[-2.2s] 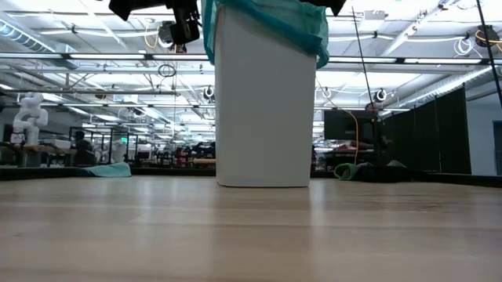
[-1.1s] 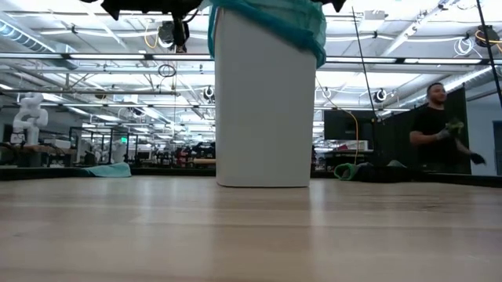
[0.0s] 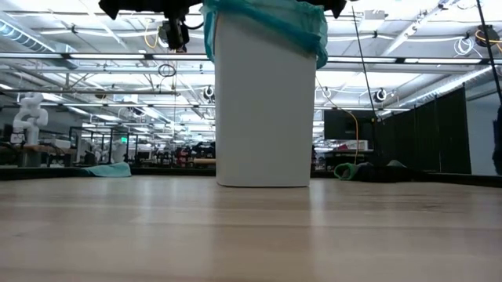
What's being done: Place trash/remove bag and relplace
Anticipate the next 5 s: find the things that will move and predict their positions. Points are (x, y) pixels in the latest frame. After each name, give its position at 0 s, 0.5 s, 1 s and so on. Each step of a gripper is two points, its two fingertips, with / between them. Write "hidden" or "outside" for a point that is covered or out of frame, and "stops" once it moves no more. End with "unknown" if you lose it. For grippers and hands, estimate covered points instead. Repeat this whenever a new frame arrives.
white trash bin: (264, 96) (264, 96) (264, 96) (267, 96) (271, 96) (275, 97) (276, 97) (276, 97) (276, 97) (280, 98) (287, 99)
teal trash bag: (266, 33) (264, 33) (264, 33) (266, 33) (271, 33) (275, 33) (277, 33) (277, 33) (278, 33) (281, 34) (287, 35)
robot's left gripper: outside outside (187, 24)/(187, 24) (215, 54)/(215, 54) (219, 11)/(219, 11) (224, 17)/(224, 17) (208, 61)/(208, 61) (214, 48)/(213, 38) (219, 55)/(218, 39) (226, 63)/(226, 48) (236, 58)/(235, 44)
robot's right gripper: (233, 11)/(235, 21) (234, 12)/(236, 21) (234, 12)/(236, 22) (235, 20)/(237, 29) (230, 34)/(232, 43) (228, 24)/(230, 34) (231, 31)/(233, 41) (236, 23)/(239, 38) (241, 15)/(245, 34) (260, 15)/(264, 30) (258, 28)/(263, 42)

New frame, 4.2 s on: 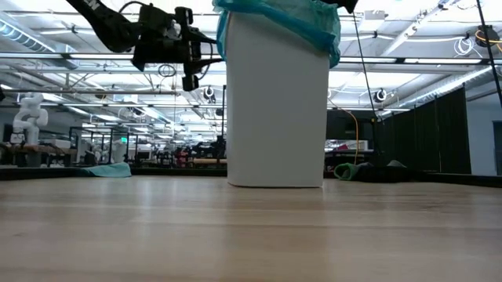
white trash bin: (276, 97) (283, 98) (289, 99) stops
teal trash bag: (278, 33) (284, 34) (290, 36) stops
robot's left gripper: (222, 56)/(221, 42) (226, 64)/(226, 50) (244, 47)/(242, 32) (238, 61)/(237, 48) (248, 64)/(247, 50) (250, 65)/(250, 52) (253, 59)/(253, 58) (250, 26)/(250, 26) (243, 22)/(243, 22) (241, 39)/(241, 39) (242, 45)/(242, 45)
robot's right gripper: (250, 15)/(254, 32) (266, 25)/(270, 40) (262, 22)/(267, 37) (309, 24)/(316, 34) (318, 29)/(325, 38) (318, 29)/(326, 38) (319, 30)/(327, 39) (321, 32)/(328, 40) (347, 43)/(351, 56) (360, 69)/(359, 84) (358, 66)/(357, 81)

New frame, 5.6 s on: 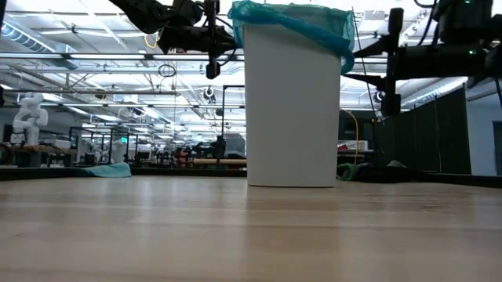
teal trash bag: (292, 36) (290, 30) (289, 24) (287, 19) (288, 23) (289, 25) (290, 24) (288, 27) stops
robot's left gripper: (245, 42)/(245, 42) (246, 8)/(246, 8) (242, 10)/(242, 10) (248, 6)/(248, 6) (242, 26)/(242, 26) (242, 25)/(242, 25) (244, 22)/(244, 22) (245, 23)/(245, 14) (222, 20)/(222, 11) (212, 41)/(214, 31) (216, 43)/(219, 34)
robot's right gripper: (343, 60)/(343, 75) (333, 13)/(333, 13) outside outside outside (366, 20)/(373, 41) (356, 0)/(355, 25) outside outside/(333, 5) (337, 22)/(340, 34) (363, 14)/(362, 30)

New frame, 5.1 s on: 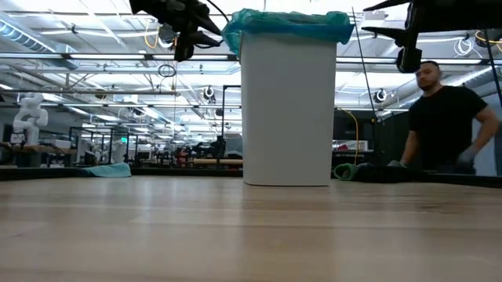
white trash bin: (288, 101) (288, 101) (288, 101) (286, 101) (286, 101) (287, 101) (283, 101) (276, 100) stops
teal trash bag: (288, 28) (288, 28) (287, 27) (286, 28) (287, 29) (290, 28) (287, 27) (280, 26) stops
robot's left gripper: (218, 42)/(220, 33) (224, 37)/(226, 28) (224, 37)/(226, 28) (225, 45)/(227, 36) (208, 71)/(212, 64) (239, 42)/(240, 32) (252, 8)/outside (232, 13)/(232, 2) (200, 30)/(201, 19) (207, 25)/(208, 14) (207, 25)/(208, 14)
robot's right gripper: (363, 12)/(361, 27) (347, 29)/(347, 39) (335, 18)/(335, 18) (338, 21)/(338, 21) outside (280, 15)/(280, 15) (269, 32)/(269, 32) (285, 3)/(285, 3) outside outside (234, 2)/(239, 12)

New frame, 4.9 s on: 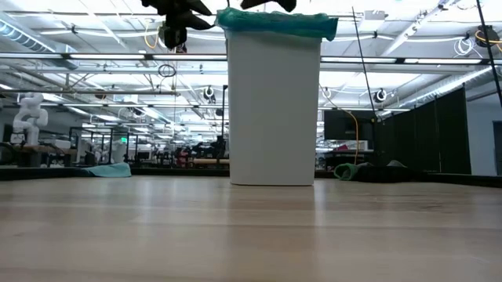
teal trash bag: (277, 26) (276, 25) (279, 15) (279, 15) (279, 14) (279, 14) (279, 13) (279, 13) (276, 12) (273, 11) (265, 8)
robot's left gripper: (207, 25)/(208, 14) (207, 25)/(208, 14) (207, 21)/(208, 10) (217, 10)/outside (239, 8)/(239, 6) (242, 1)/(243, 0) outside outside outside/(241, 0) outside outside
robot's right gripper: outside/(242, 7) (233, 14)/(233, 15) outside outside outside outside outside outside outside outside outside

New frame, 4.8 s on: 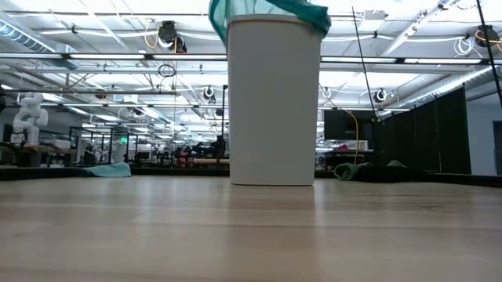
white trash bin: (273, 100) (264, 97) (247, 95) (243, 94) (243, 94) (239, 94) (235, 94) (228, 91) (224, 88) stops
teal trash bag: (271, 9) (256, 6) (241, 5) (244, 3) (239, 4) (239, 5) (239, 5) (227, 3) (220, 3) (226, 3) (224, 2)
robot's right gripper: outside outside outside/(290, 9) (302, 3)/(303, 18) (293, 11)/(295, 26) (281, 1)/(281, 3) (287, 6)/(288, 13) (269, 11)/(273, 32) (254, 26)/(257, 41) (244, 30)/(248, 43) (250, 52)/(253, 59)

